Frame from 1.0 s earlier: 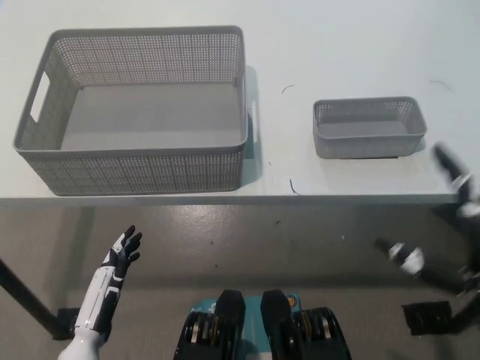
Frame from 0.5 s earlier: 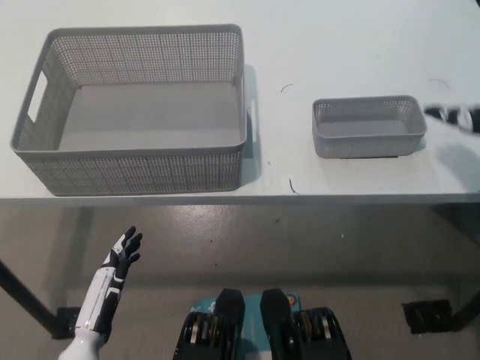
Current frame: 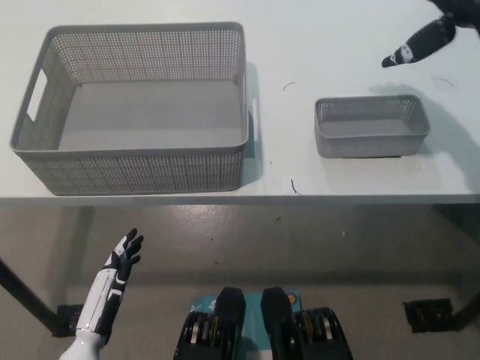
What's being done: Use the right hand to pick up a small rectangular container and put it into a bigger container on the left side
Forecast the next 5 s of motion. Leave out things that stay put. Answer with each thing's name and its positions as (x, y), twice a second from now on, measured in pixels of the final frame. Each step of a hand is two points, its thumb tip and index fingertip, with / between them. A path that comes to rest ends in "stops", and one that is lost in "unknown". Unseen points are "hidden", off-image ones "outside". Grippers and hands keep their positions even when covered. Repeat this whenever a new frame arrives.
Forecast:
small gray rectangular basket: (371, 127) (371, 127) (371, 127) (371, 127) (371, 128) (371, 133) (362, 120) (337, 50) hidden (104, 26) (129, 84)
left robot hand: (128, 260)/(135, 229) (135, 264)/(139, 232) (150, 269)/(156, 235) (149, 270)/(154, 236) (149, 268)/(155, 232) (150, 268)/(155, 231) (151, 268)/(156, 232) (151, 269)/(156, 233) (157, 273)/(162, 237) (162, 273)/(167, 237) (163, 267)/(168, 231)
right robot hand: (383, 65)/(391, 0) (373, 105)/(348, 46) (360, 92)/(337, 37) (361, 115)/(341, 62) (367, 148)/(350, 97) (367, 165)/(354, 109) (350, 145)/(356, 94) (319, 67)/(334, 35) outside (93, 46)/(101, 0) (99, 71)/(100, 6)

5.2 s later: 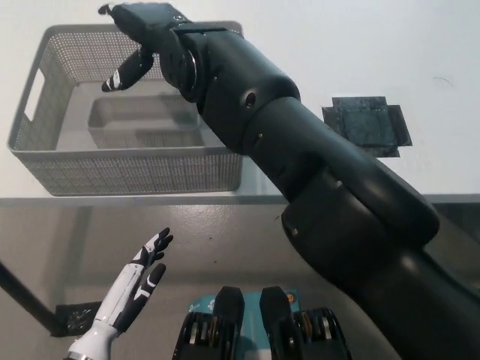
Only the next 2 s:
left robot hand: (163, 264)/(169, 228) (167, 265)/(171, 229) (169, 267)/(173, 232) (169, 269)/(175, 235) (171, 270)/(175, 237)
right robot hand: (103, 88)/(99, 11) (105, 35)/(116, 0) outside (264, 136)/(275, 43) (286, 319)/(292, 223)

